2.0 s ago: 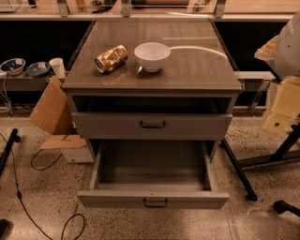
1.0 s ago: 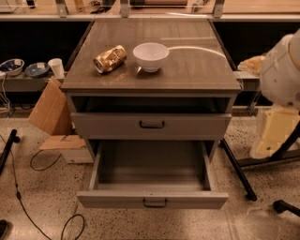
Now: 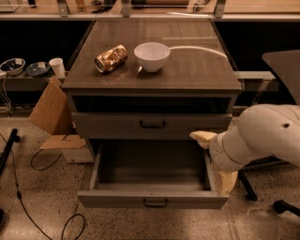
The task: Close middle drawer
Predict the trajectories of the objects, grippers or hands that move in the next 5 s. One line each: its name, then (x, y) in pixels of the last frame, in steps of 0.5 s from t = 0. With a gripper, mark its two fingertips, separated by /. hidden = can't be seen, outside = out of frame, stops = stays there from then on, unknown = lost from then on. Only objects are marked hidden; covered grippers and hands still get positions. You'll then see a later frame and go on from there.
robot gripper: (190, 135)/(222, 195) (190, 160)/(217, 215) (191, 172)/(212, 222) (194, 176)/(208, 223) (196, 181)/(204, 224) (205, 177)/(211, 228) (213, 173)/(218, 233) (209, 182)/(215, 226) (208, 191)/(212, 218) (207, 199)/(209, 210) (204, 203)/(207, 208)

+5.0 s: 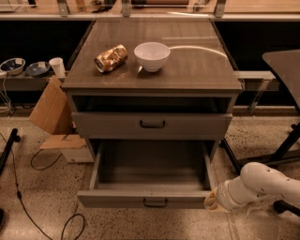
grey drawer with black handle: (153, 174) (153, 172) (153, 168) (153, 164) (153, 159) (153, 156) (153, 152) (153, 148) (153, 144) stops
robot gripper: (204, 203)/(207, 208) (201, 204)/(203, 209) (195, 202)/(197, 207) (190, 198)/(192, 202) (187, 194)/(189, 198) (185, 186)/(187, 191) (185, 182)/(187, 186) (185, 172)/(187, 176) (184, 166)/(187, 170) (184, 164)/(187, 167) (184, 164)/(187, 167)

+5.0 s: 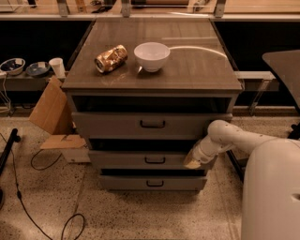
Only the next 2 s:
robot gripper: (184, 164)/(187, 167) (187, 166)/(190, 169) (192, 169)/(194, 172) (196, 172)/(198, 176) (201, 176)/(203, 180)

